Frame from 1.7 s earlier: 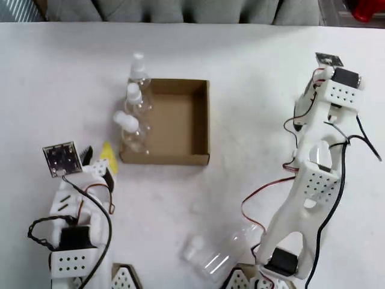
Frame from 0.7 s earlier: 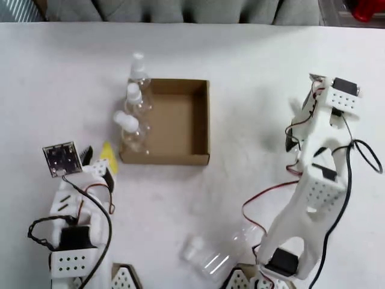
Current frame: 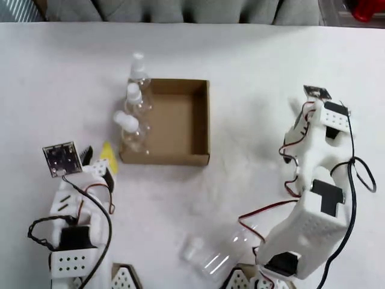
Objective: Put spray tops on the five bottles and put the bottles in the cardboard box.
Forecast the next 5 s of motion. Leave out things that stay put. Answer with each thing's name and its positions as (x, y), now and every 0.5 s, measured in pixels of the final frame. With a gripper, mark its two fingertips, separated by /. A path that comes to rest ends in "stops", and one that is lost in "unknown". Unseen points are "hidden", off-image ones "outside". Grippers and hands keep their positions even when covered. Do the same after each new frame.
clear plastic bottle: (300, 168) (293, 168) hidden hidden hidden (291, 168) stops
white spray top with tube: (301, 111) hidden hidden hidden hidden hidden hidden hidden (183, 206) stops
left gripper: (91, 146)/(106, 142) (91, 146)/(106, 142) (91, 146)/(106, 142) (91, 146)/(106, 142) (86, 146)/(102, 142) (76, 151)/(91, 145) (68, 158)/(83, 150) (78, 162)/(93, 156) (116, 176)/(135, 178) (168, 204)/(196, 219) (167, 204)/(192, 218)
right gripper: (291, 158)/(310, 162) (294, 124)/(313, 127) (295, 111)/(312, 114) (297, 104)/(310, 106) (286, 103)/(297, 105) (235, 142)/(245, 140) (177, 200)/(186, 192) (182, 198)/(195, 190) (226, 170)/(243, 165) (279, 164)/(297, 166) (279, 166)/(297, 169)

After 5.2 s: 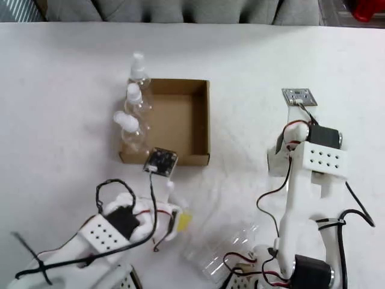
clear plastic bottle: (291, 168) (291, 168) hidden (291, 168) (291, 168) (291, 168) (291, 168) (291, 167) (281, 184) (257, 193) (213, 162)
white spray top with tube: (183, 206) (183, 206) hidden hidden hidden hidden hidden hidden hidden hidden (86, 125)
white spray top with clear cap: (195, 247) (195, 247) (169, 261) (166, 261) (169, 259) stops
left gripper: (167, 204)/(191, 217) (172, 202)/(205, 214) (171, 196)/(187, 198) (170, 194)/(182, 195) (165, 188)/(172, 187) (165, 188)/(172, 186) (164, 188)/(171, 187) (163, 189)/(169, 188) (154, 181)/(160, 180) (135, 161)/(142, 159) (72, 118)/(82, 116)
right gripper: (279, 167)/(297, 169) (280, 167)/(298, 169) (277, 171)/(295, 173) (281, 167)/(299, 170) (281, 162)/(301, 164) (281, 155)/(302, 158) (282, 149)/(303, 153) (286, 146)/(305, 150) (274, 163)/(294, 165) (243, 180)/(268, 177) (193, 162)/(224, 149)

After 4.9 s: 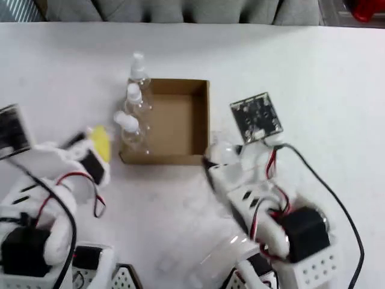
clear plastic bottle: (224, 160) (170, 169) (165, 166) (169, 169) stops
white spray top with tube: (101, 132) (25, 96) (4, 108) (18, 93) (74, 79) (120, 72) (125, 93) (126, 99) (139, 112) (152, 128) (161, 143)
left gripper: (90, 129)/(101, 126) (0, 76)/(5, 73) outside (0, 87)/(0, 84) (46, 56)/(53, 52) (84, 36)/(98, 31) (89, 60)/(104, 57) (94, 65)/(106, 62) (113, 81)/(126, 79) (132, 103)/(146, 101) (146, 122)/(165, 125)
right gripper: (204, 157)/(236, 146) (150, 181)/(179, 160) (146, 177)/(172, 155) (150, 181)/(174, 158) stops

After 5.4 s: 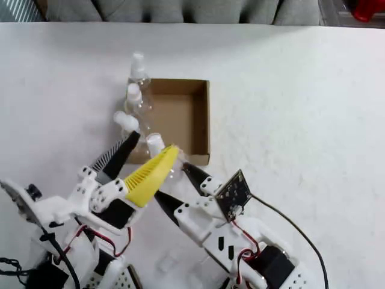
clear plastic bottle: (169, 170) (199, 152) (203, 128) (202, 108) (177, 105) (174, 117) (186, 122) (198, 109) (201, 100) (199, 95) (197, 90)
white spray top with tube: (158, 149) (200, 119) (216, 93) (222, 71) (188, 65) (188, 87) (207, 103) (220, 90) (219, 78) (212, 73) (205, 68)
left gripper: (137, 132)/(177, 147) (116, 132)/(129, 135) (148, 144)/(156, 147) (174, 154)/(179, 157) (177, 153)/(181, 157) (178, 152)/(183, 156) (179, 154)/(183, 158) (145, 167)/(151, 168) (115, 172)/(123, 173) (105, 170)/(112, 170) (95, 167)/(101, 167)
right gripper: (150, 182)/(174, 160) (183, 150)/(211, 135) (190, 120)/(225, 106) (190, 96)/(229, 83) (160, 96)/(195, 80) (158, 111)/(193, 95) (173, 118)/(210, 106) (189, 102)/(224, 95) (193, 90)/(225, 85) (189, 87)/(218, 82) (185, 84)/(211, 79)

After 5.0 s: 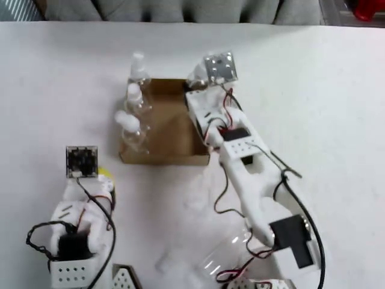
right gripper: (185, 84)/(211, 79) (183, 86)/(209, 80) (183, 86)/(209, 81) (182, 87)/(207, 81) (180, 88)/(205, 81) (180, 88)/(205, 81) (180, 88)/(205, 81) (180, 88)/(205, 81) (179, 89)/(206, 82) (179, 89)/(207, 82) (184, 97)/(212, 88)

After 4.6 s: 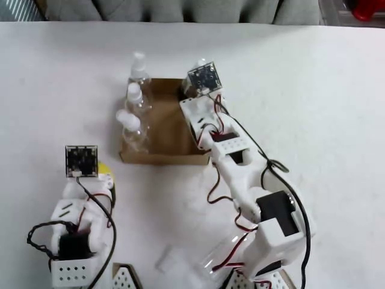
clear plastic bottle: (193, 89) (196, 92) (183, 86) (177, 96) (177, 96) (177, 96) (177, 96) (177, 96) (176, 96) (175, 98) (175, 101)
white spray top with tube: (199, 69) (200, 72) (173, 58) (145, 79) stops
right gripper: (179, 89)/(208, 82) (185, 99)/(213, 90) (187, 100)/(216, 91) (189, 102)/(223, 93) (199, 97)/(229, 92) (224, 98)/(234, 97) (222, 128)/(232, 126) (207, 139)/(216, 135) (202, 145)/(212, 142) (199, 150)/(209, 146) (198, 153)/(207, 149)

